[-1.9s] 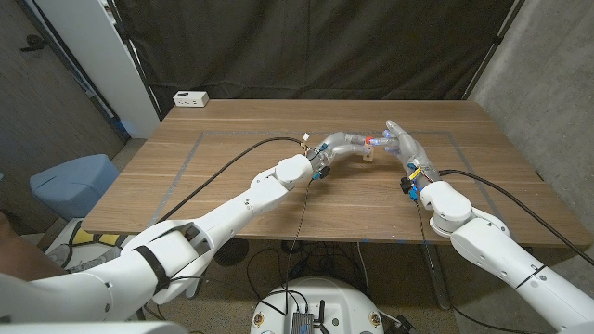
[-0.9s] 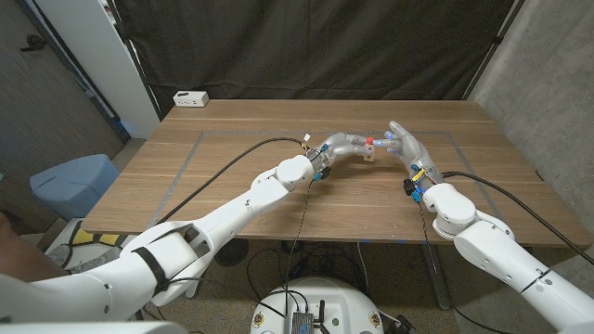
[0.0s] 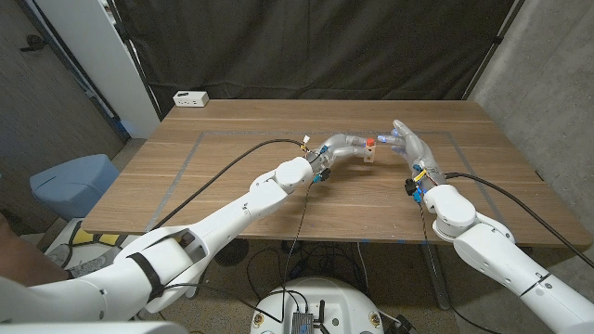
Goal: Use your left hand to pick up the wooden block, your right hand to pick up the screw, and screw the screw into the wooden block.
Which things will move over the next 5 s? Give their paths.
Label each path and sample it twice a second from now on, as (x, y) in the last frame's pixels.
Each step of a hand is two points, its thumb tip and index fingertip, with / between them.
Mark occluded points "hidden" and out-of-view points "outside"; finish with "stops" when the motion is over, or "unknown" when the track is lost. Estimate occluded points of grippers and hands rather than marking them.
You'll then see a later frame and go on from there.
right robot hand: (392, 148)/(378, 138) (387, 148)/(375, 136) stops

